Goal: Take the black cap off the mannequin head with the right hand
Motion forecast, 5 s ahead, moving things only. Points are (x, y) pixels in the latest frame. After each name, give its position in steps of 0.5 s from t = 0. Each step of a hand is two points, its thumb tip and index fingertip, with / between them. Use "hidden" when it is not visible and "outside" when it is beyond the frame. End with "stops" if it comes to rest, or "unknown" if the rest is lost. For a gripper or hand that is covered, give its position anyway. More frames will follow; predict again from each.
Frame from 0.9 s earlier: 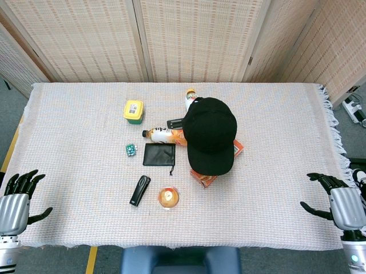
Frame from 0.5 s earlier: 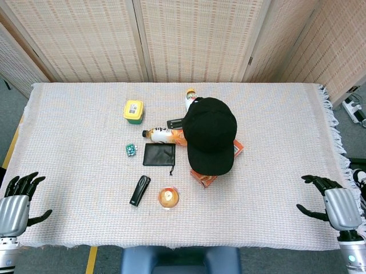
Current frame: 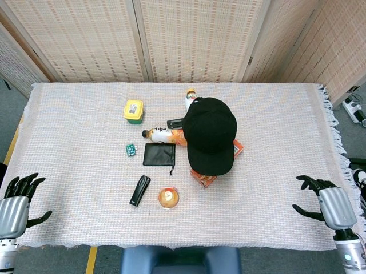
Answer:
black cap: (210, 136) (210, 136) (210, 136) (209, 136) (209, 135) (211, 131) (217, 117) (236, 102) (263, 112) (264, 124) (260, 131)
left robot hand: (51, 212)/(45, 178) (50, 213)/(44, 179) (50, 212)/(43, 179) (50, 212)/(44, 179) (50, 212)/(43, 179) (50, 212)/(44, 179) (51, 212)/(46, 179) (53, 212)/(48, 178) (56, 212)/(52, 178) stops
right robot hand: (293, 205)/(296, 178) (257, 188)/(257, 168) (233, 179)/(233, 161) (223, 175)/(223, 156) (223, 171)/(221, 153) (229, 164)/(228, 149) (239, 145)/(239, 133) (258, 127)/(260, 112) (281, 131)/(284, 113) (277, 144)/(281, 128) (271, 152)/(274, 125)

